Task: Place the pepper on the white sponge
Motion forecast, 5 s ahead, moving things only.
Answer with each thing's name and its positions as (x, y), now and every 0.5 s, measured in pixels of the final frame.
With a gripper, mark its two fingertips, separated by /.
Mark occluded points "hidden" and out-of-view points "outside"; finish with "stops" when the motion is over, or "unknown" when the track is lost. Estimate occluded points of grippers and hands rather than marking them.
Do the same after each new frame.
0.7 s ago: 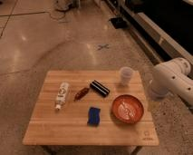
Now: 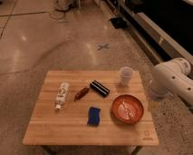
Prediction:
dark red pepper: (82, 94) (82, 94) (82, 94) (82, 94) (82, 94) (82, 94) (82, 94) (82, 94) (82, 94) (82, 94) (86, 96)
robot's right gripper: (148, 110)/(143, 92) (148, 110)/(143, 92) (148, 110)/(143, 92) (147, 108)/(142, 91) (126, 99)/(120, 83) (106, 94)/(97, 82) (93, 92)/(84, 81) (89, 95)/(79, 85) (87, 95)/(77, 86) (88, 94)/(81, 87) (87, 92)/(86, 90)

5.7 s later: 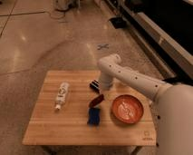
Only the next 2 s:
dark red pepper: (97, 101) (102, 112) (97, 117) (93, 117) (90, 116)
robot's right gripper: (101, 96)/(100, 95) (107, 105)/(106, 104) (102, 112)/(101, 111) (97, 111)/(96, 110) (95, 110)/(91, 107)

